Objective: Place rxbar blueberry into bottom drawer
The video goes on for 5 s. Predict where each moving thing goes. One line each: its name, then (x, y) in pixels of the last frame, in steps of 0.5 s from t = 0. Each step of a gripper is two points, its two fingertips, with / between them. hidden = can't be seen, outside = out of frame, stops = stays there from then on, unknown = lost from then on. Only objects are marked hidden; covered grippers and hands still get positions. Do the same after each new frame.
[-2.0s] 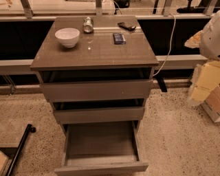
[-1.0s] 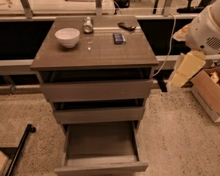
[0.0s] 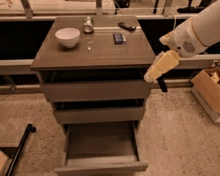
robot gripper with yellow fingers: (147, 80)/(150, 70) (137, 71)/(140, 62) (133, 69)/(136, 60) (126, 65)/(128, 56) (117, 57)/(119, 50) (115, 56)/(117, 49) (110, 53)/(113, 46) (107, 48)/(110, 42) (107, 47)/(110, 42) (101, 43)/(104, 38) (98, 41)/(103, 36)

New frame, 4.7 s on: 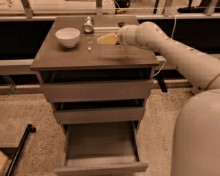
blue rxbar blueberry snack bar: (119, 39) (119, 39) (119, 39) (118, 39) (117, 36) (118, 33) (118, 30) (113, 36) (104, 48) (97, 55) (96, 60)
robot gripper with yellow fingers: (99, 42)/(102, 37) (98, 41)/(103, 36) (99, 41)/(105, 35) (107, 39)/(116, 35) (112, 37)/(120, 32) (114, 34)/(121, 29) (116, 31)/(121, 26) (112, 37)/(118, 31) (104, 50)/(112, 41) (99, 58)/(108, 48) (98, 63)/(106, 53)

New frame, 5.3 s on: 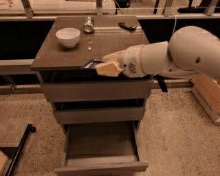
blue rxbar blueberry snack bar: (94, 65) (100, 85) (104, 98) (102, 100) (101, 103) (97, 110) (96, 113) (96, 115) (95, 120) (95, 123) (95, 126)
robot gripper with yellow fingers: (96, 68)/(104, 58) (101, 87)/(107, 78) (105, 101)/(111, 92) (104, 103)/(109, 94) (103, 106)/(108, 97) (99, 113)/(103, 104) (98, 116)/(101, 108) (98, 118)/(101, 110) (97, 122)/(99, 115) (97, 125)/(99, 118) (96, 129)/(99, 122)

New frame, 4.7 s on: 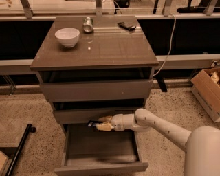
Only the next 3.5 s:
blue rxbar blueberry snack bar: (95, 124) (94, 127) (95, 133) (95, 140) (96, 145) (97, 148) stops
robot gripper with yellow fingers: (97, 127)/(99, 120) (96, 130)/(98, 123) (96, 135)/(99, 129) (97, 141)/(100, 136) (98, 147)/(100, 141) (98, 150)/(100, 144) stops

